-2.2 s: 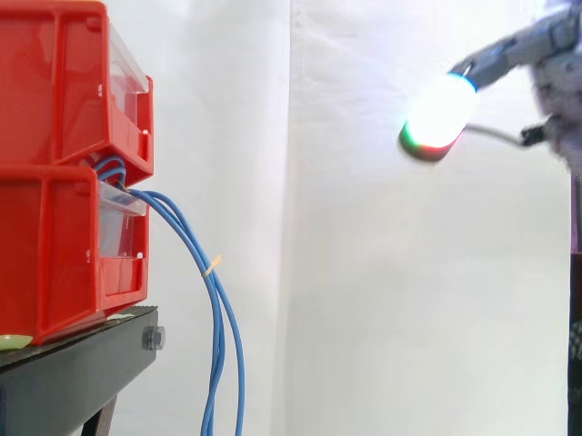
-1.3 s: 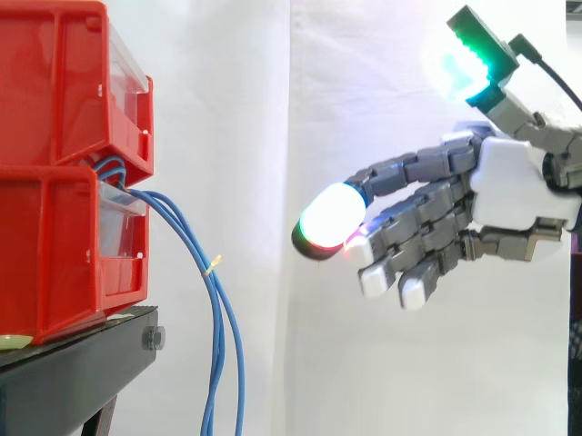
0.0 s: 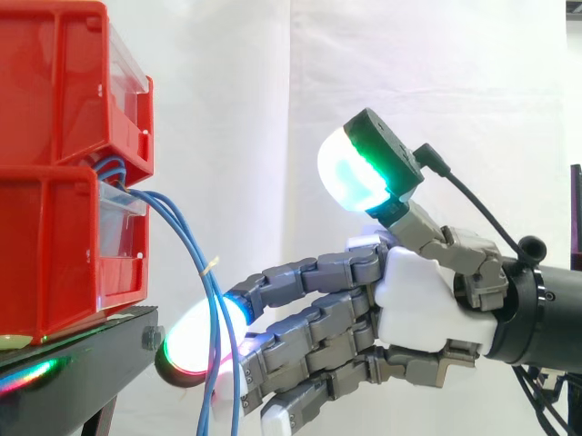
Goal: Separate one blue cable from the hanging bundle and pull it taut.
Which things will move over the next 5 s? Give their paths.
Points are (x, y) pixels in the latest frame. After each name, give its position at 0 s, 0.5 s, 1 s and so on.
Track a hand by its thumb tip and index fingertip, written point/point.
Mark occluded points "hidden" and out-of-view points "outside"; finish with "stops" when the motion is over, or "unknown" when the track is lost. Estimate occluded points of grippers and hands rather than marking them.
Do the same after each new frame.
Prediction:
blue cable bundle: (208, 277) (227, 268) (246, 258) (264, 248) (278, 239) (282, 241) (282, 255) (285, 249) (296, 244) (317, 218) (341, 186)
five-fingered robot hand: (329, 153)/(178, 354) (322, 136)/(187, 330) (314, 120)/(196, 305) (307, 145)/(213, 284) (299, 179)/(232, 268) (290, 161)/(238, 267) (289, 225)/(246, 277) (284, 208)/(244, 260) (292, 202)/(259, 255) (295, 160)/(268, 215) (296, 108)/(275, 166)

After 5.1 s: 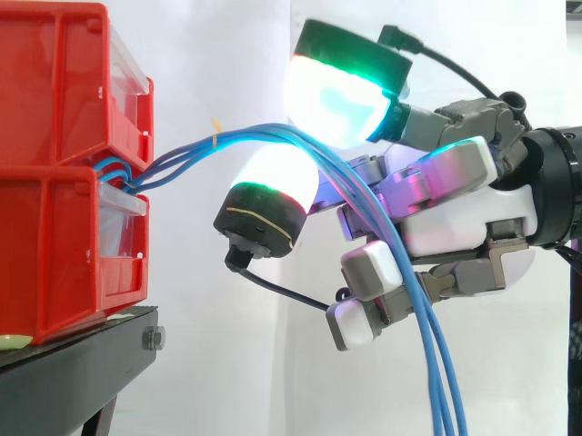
five-fingered robot hand: (296, 98)/(276, 156) (271, 84)/(276, 154) (299, 107)/(276, 155) (278, 69)/(279, 154) (291, 93)/(277, 155) (288, 97)/(278, 154) (270, 76)/(282, 151) (302, 106)/(282, 151) (307, 78)/(282, 149) (302, 74)/(282, 148) (293, 104)/(276, 152)

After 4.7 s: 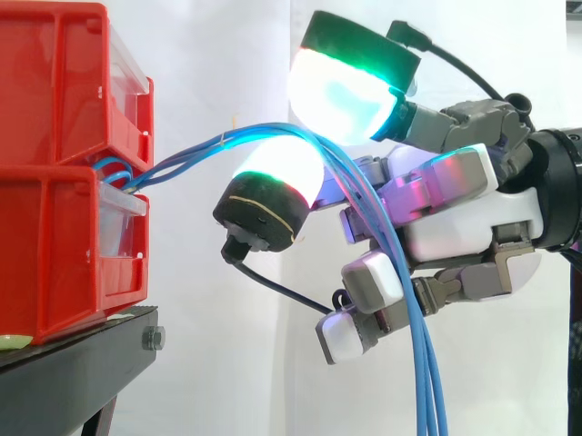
blue cable bundle: (345, 173) (341, 182) (340, 182) (340, 181) (341, 180) (339, 179) (338, 179) (339, 180) (342, 184) (338, 188) (330, 200)
five-fingered robot hand: (299, 93)/(282, 148) (288, 111)/(273, 154) (286, 112)/(271, 154) (279, 94)/(273, 152) (272, 75)/(275, 151) (296, 75)/(276, 151) (291, 85)/(276, 152) (275, 112)/(277, 158) (266, 133)/(279, 161) (276, 131)/(281, 161) (298, 105)/(285, 160)

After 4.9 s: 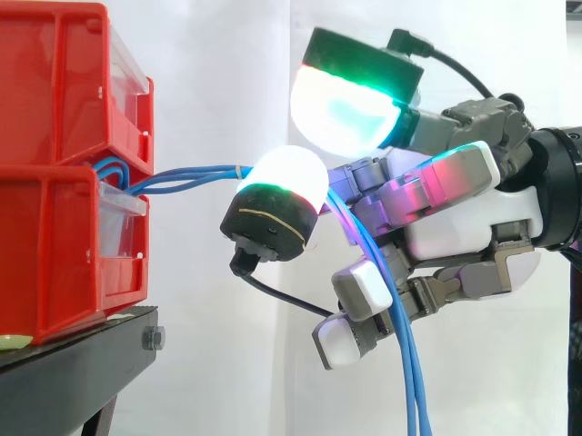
blue cable bundle: (331, 200) (326, 202) (315, 204) (319, 202) (321, 204) (322, 208) (342, 180) (337, 194) (332, 208) (326, 222) (333, 223)
five-fingered robot hand: (302, 111)/(286, 157) (284, 84)/(281, 170) (287, 167)/(261, 185) (266, 150)/(261, 183) (265, 159)/(259, 185) (284, 191)/(269, 214) (311, 178)/(286, 198) (323, 205)/(298, 222) (335, 232)/(310, 246) (347, 259)/(322, 271) (353, 253)/(333, 272)

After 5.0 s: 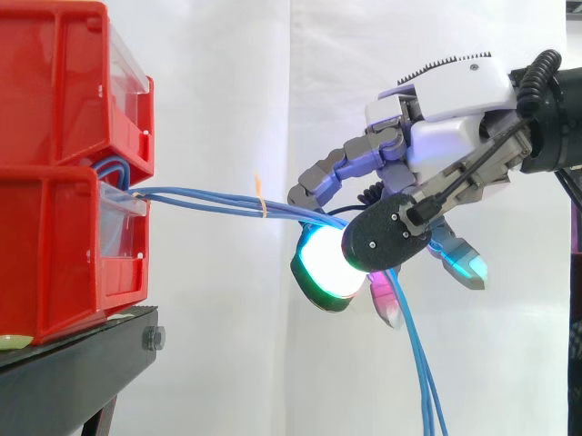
blue cable bundle: (333, 223) (335, 221) (338, 219) (340, 216) (343, 210) (346, 204) (346, 204) (346, 209) stops
five-fingered robot hand: (353, 253)/(333, 272) (358, 247)/(337, 271) (363, 241)/(341, 270) (364, 231)/(344, 267) (361, 214)/(346, 261) (358, 197)/(347, 254) (336, 184)/(346, 253) (355, 210)/(346, 253) (347, 199)/(347, 254) (341, 192)/(348, 255) (346, 201)/(348, 256)

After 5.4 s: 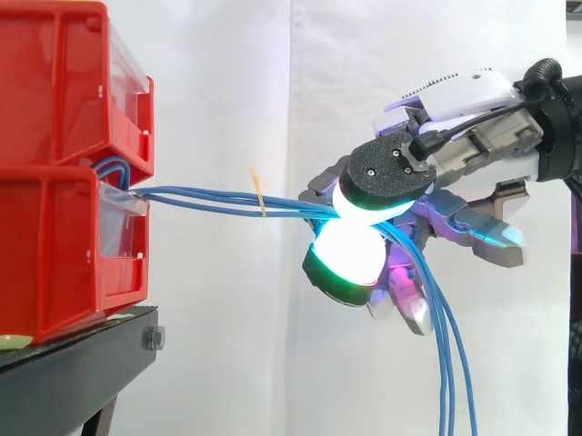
blue cable bundle: (349, 215) (349, 208) (350, 207) (354, 213) (353, 214) (348, 207) (346, 204) (346, 203) (347, 208) (348, 211) (346, 205)
five-fingered robot hand: (350, 208)/(348, 257) (339, 177)/(347, 254) (338, 180)/(348, 253) (342, 198)/(348, 254) (344, 201)/(348, 254) (356, 207)/(348, 252) (345, 191)/(348, 252) (338, 185)/(348, 252) (343, 193)/(348, 253) (348, 190)/(348, 254) (338, 164)/(346, 253)

